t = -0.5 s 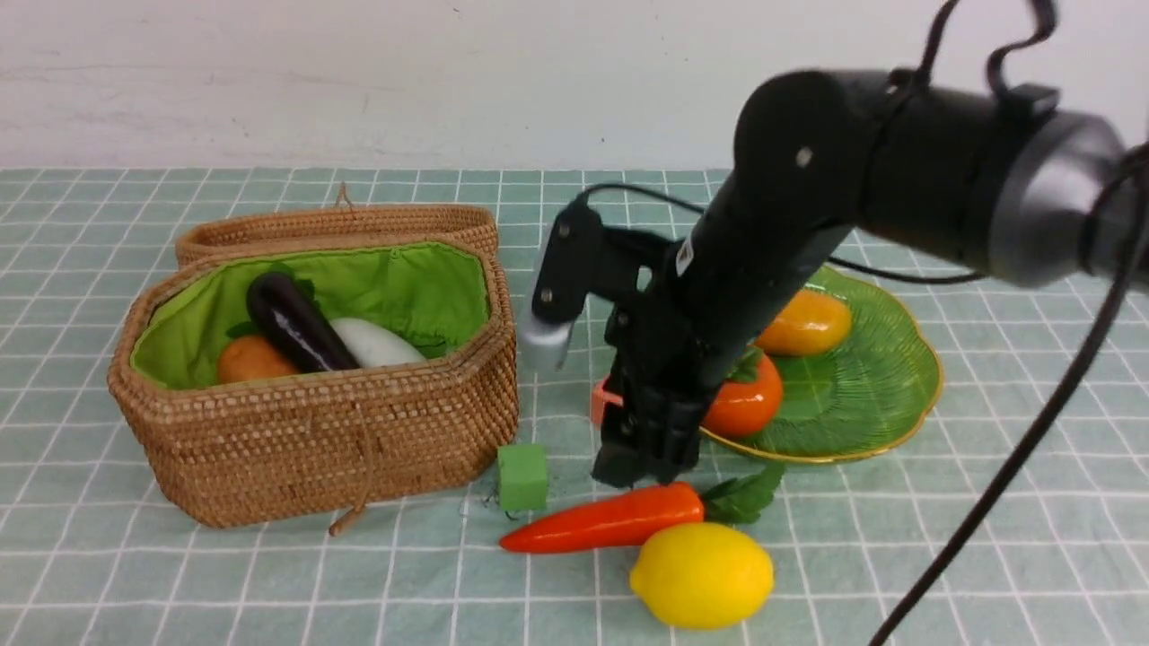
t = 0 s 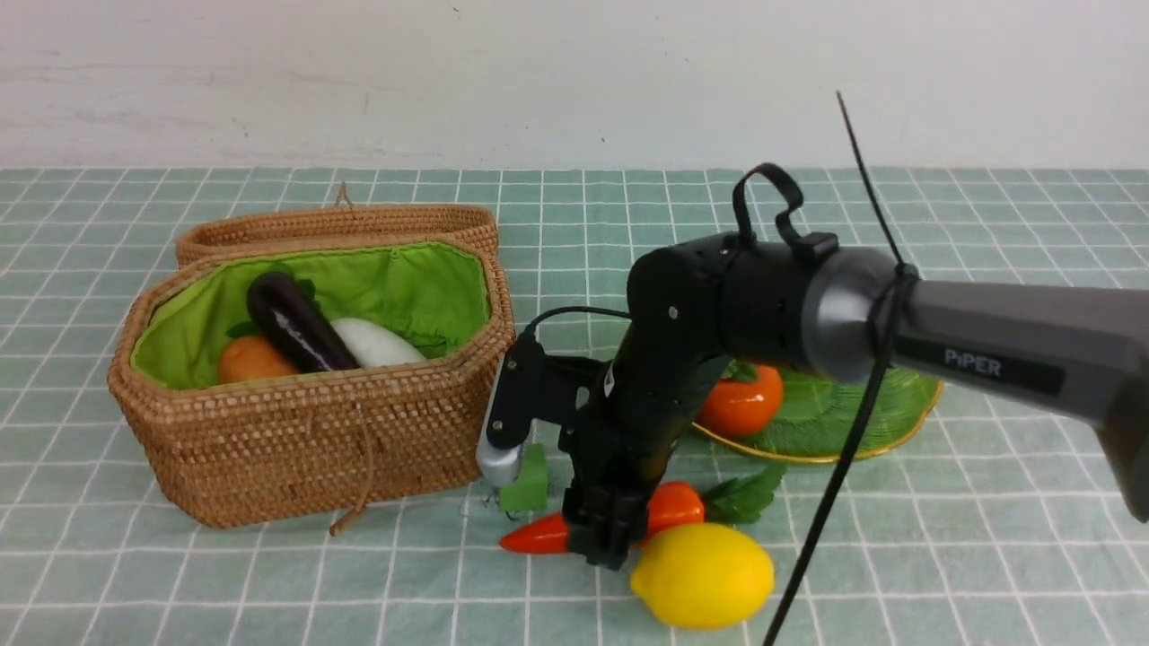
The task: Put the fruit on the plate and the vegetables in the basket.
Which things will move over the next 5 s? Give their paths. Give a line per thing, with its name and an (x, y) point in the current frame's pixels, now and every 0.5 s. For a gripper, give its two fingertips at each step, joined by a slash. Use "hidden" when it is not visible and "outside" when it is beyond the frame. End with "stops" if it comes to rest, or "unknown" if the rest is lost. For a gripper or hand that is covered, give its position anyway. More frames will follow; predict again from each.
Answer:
orange carrot with green leaves: (632, 515) (518, 418) (403, 321) (323, 273) (321, 337) stops
yellow lemon: (702, 574) hidden hidden hidden hidden hidden hidden hidden (749, 459) (769, 440) (804, 408)
robot's right gripper: (582, 548)/(587, 492) (594, 468)/(594, 433) (361, 162)/(386, 129) (243, 237)/(300, 175) (373, 251)/(408, 171) outside/(765, 535) outside outside outside (804, 317)/(875, 298) (795, 354)/(878, 341)

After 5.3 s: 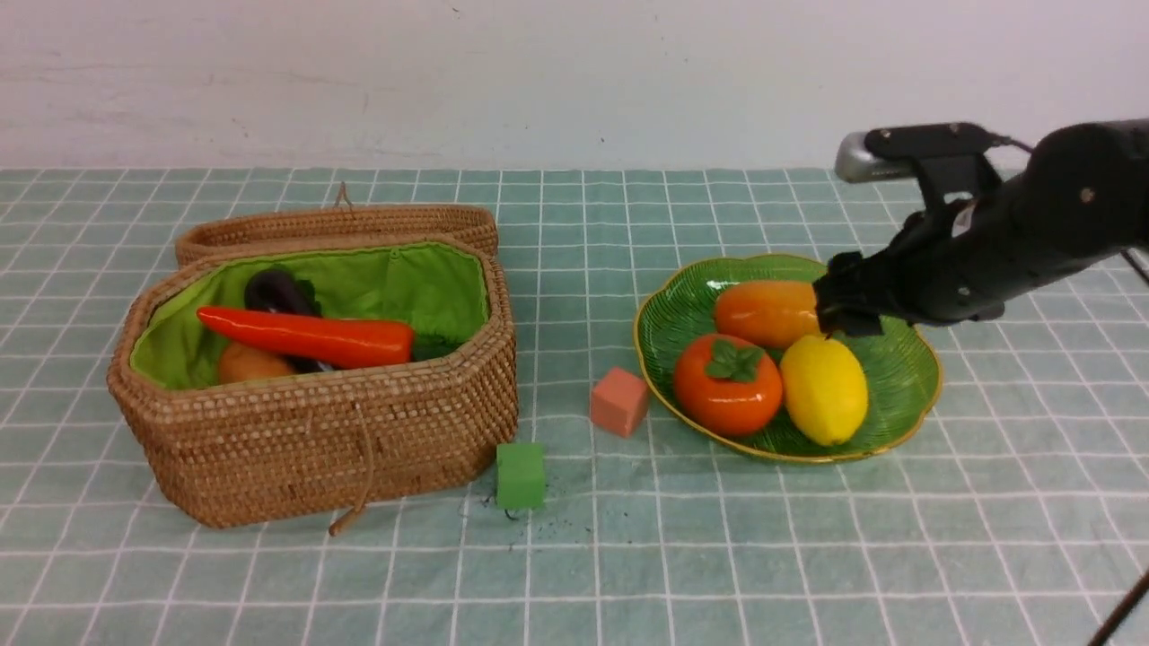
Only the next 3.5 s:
robot's right gripper: (827, 314)/(900, 301) (1075, 279)/(1075, 279) (1077, 441)/(1077, 441) (1110, 428)/(1111, 428) outside outside stops

